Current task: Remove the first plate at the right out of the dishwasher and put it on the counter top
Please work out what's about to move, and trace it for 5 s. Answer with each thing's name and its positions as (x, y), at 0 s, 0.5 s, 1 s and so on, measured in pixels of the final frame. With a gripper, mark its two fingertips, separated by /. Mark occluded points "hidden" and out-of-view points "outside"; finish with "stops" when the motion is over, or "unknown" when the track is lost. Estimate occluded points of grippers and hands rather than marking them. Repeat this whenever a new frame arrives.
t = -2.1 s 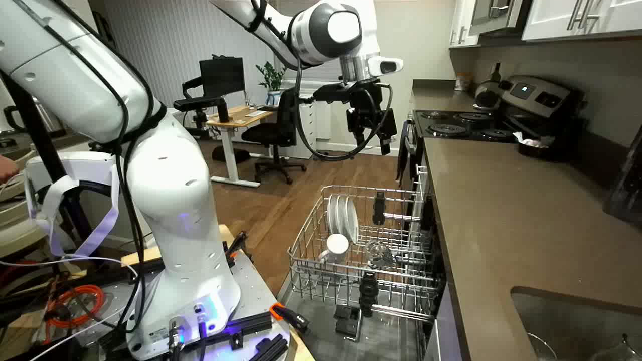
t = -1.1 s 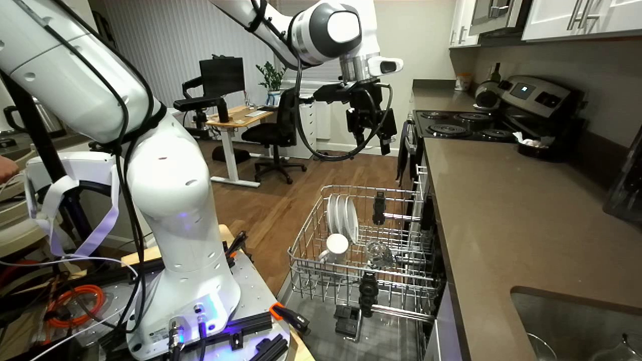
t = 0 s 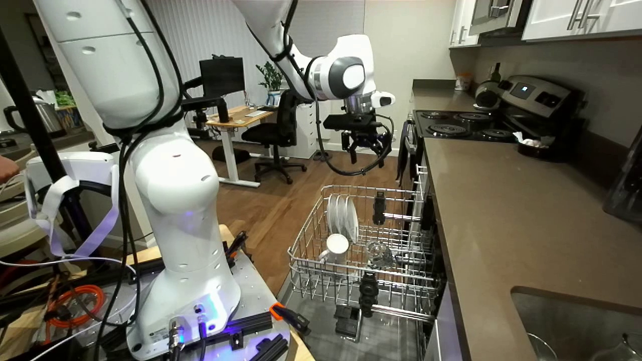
gripper: (380, 167)/(356, 163) (387, 174)/(363, 170) (382, 182)/(360, 178) (370, 188)/(349, 183) (368, 189)/(346, 185) (360, 195)/(339, 191) (358, 204)/(337, 199) stops

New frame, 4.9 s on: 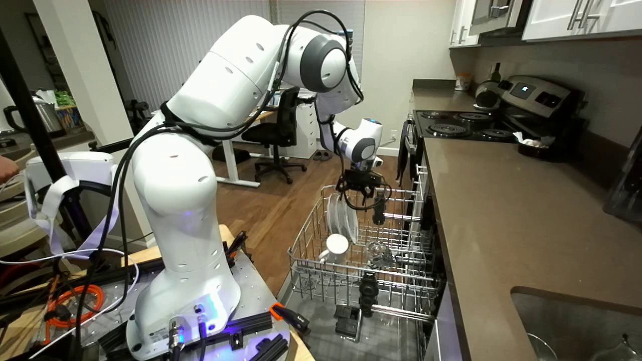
white plate: (350, 220) (350, 220) (351, 220) (351, 219) (350, 219) (351, 212) (352, 201) (356, 186) (368, 174) (385, 163) (402, 155)
gripper: (362, 205)/(341, 200) (360, 215)/(340, 210) (357, 213)/(344, 210) (350, 209)/(346, 208) (353, 209)/(350, 208) (353, 201)/(350, 200) (353, 189)/(350, 188) (355, 175)/(351, 174) (364, 162)/(360, 163) (379, 152)/(376, 153) (393, 141)/(390, 143)

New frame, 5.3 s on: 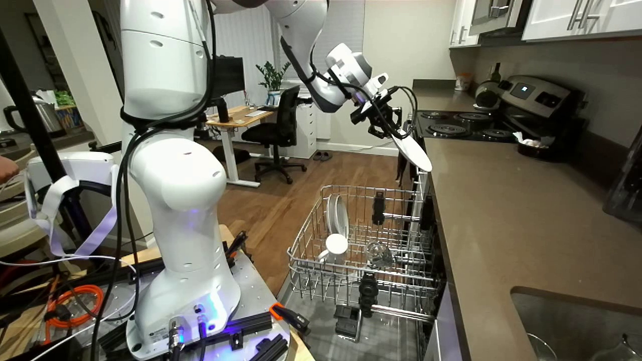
white plate: (411, 151) (426, 159) (441, 167) (453, 175) (462, 181) (470, 187) (475, 191) stops
gripper: (401, 139)/(398, 141) (416, 146)/(413, 148) (434, 155)/(430, 157) (444, 166)/(441, 168) (459, 172)/(456, 174) (465, 176)/(457, 181) (462, 179)/(452, 184) (465, 173)/(449, 183) (457, 170)/(437, 179) (424, 170)/(402, 176) (386, 168)/(362, 169)

